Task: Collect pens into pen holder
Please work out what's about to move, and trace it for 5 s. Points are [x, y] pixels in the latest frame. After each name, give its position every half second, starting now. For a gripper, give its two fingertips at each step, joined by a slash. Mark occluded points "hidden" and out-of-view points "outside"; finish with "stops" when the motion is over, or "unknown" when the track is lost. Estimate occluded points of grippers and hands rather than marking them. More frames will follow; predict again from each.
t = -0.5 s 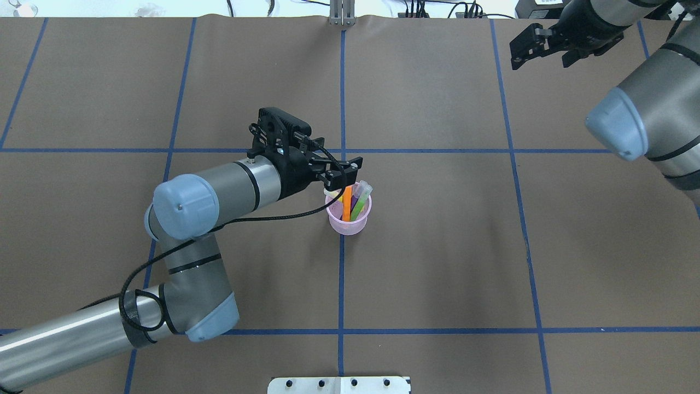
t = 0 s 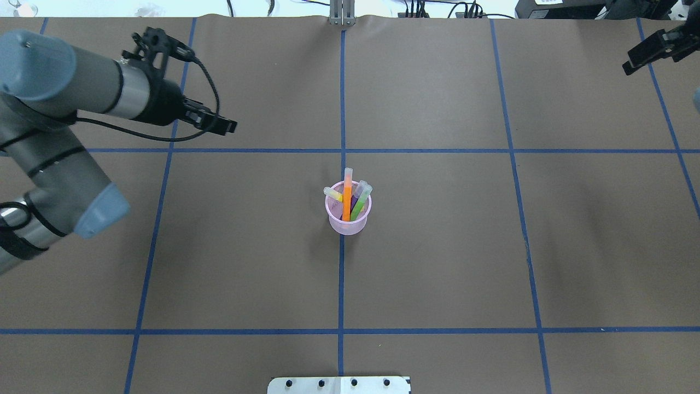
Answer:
robot's left gripper: [205, 110]/[236, 127] [70, 85]/[98, 108] outside outside outside outside stops
robot's right gripper: [629, 70]/[673, 58] outside outside outside outside outside outside outside stops

